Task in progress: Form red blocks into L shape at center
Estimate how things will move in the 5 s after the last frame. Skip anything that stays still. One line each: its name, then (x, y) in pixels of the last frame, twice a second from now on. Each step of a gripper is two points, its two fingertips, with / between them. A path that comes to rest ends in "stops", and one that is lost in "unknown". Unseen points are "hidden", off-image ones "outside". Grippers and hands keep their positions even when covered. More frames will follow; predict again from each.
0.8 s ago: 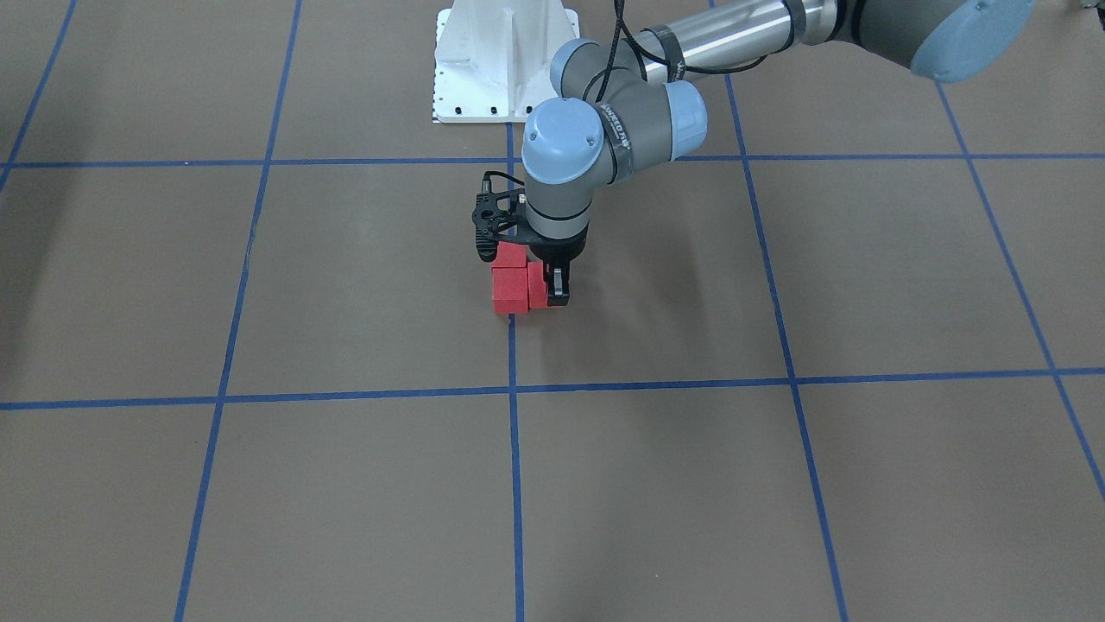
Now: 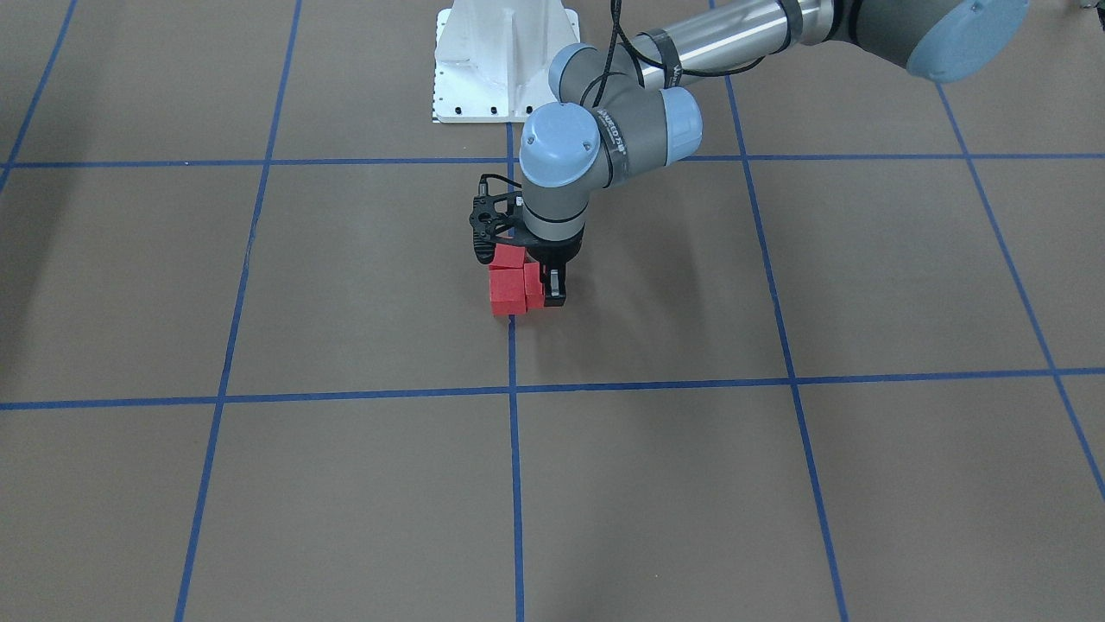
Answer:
robot's left gripper: (549, 301)/(548, 271) (549, 301)/(547, 271) (549, 301)/(544, 263) (541, 304)/(535, 253) (552, 318)/(544, 265) (659, 362)/(635, 306) (958, 372)/(896, 329) outside outside stops

